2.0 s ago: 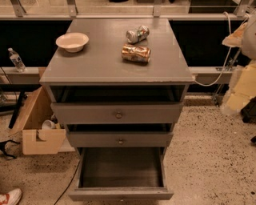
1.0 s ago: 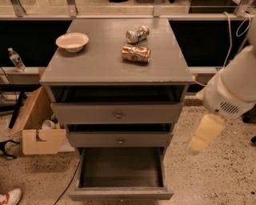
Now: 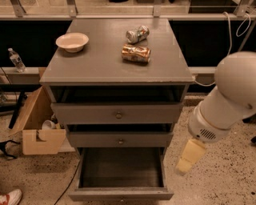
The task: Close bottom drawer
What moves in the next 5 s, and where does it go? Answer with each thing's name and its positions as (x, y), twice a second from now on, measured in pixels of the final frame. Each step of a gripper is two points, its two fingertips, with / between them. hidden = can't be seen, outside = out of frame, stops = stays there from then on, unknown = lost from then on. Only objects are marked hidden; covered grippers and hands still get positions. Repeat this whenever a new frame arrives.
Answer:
robot gripper with yellow fingers: (179, 173)/(190, 123) (161, 187)/(174, 147) (147, 197)/(163, 162) (146, 191)/(162, 160) (145, 193)/(160, 163) (146, 195)/(156, 164) (147, 197)/(154, 171) (148, 193)/(150, 183) (148, 191)/(148, 187) (147, 192)/(148, 188) (147, 194)/(147, 191)

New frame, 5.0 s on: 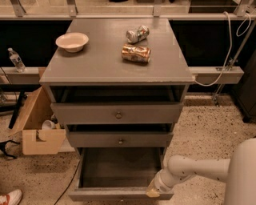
gray wooden drawer: (121, 175) (121, 175) (121, 175) (121, 174) (121, 172) (121, 171) (121, 169) (121, 168) (121, 166) (121, 164) (121, 162)
robot gripper with yellow fingers: (147, 194)/(147, 191) (145, 200)/(146, 196) (144, 203)/(145, 202) (142, 203)/(143, 201) (141, 201)/(142, 198) (140, 197)/(141, 195) (139, 193)/(140, 191) (138, 190)/(138, 187) (136, 185)/(137, 183) (135, 179)/(136, 177) (134, 175)/(135, 172)

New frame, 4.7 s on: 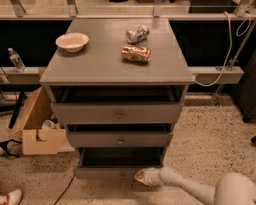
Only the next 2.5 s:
gray wooden drawer: (121, 163) (121, 161) (121, 159) (121, 158) stops
robot gripper with yellow fingers: (135, 177)/(136, 175) (134, 173)/(134, 171) (133, 169)/(133, 166) (133, 164)/(133, 162) (133, 162)/(134, 160) (134, 160)/(134, 158)

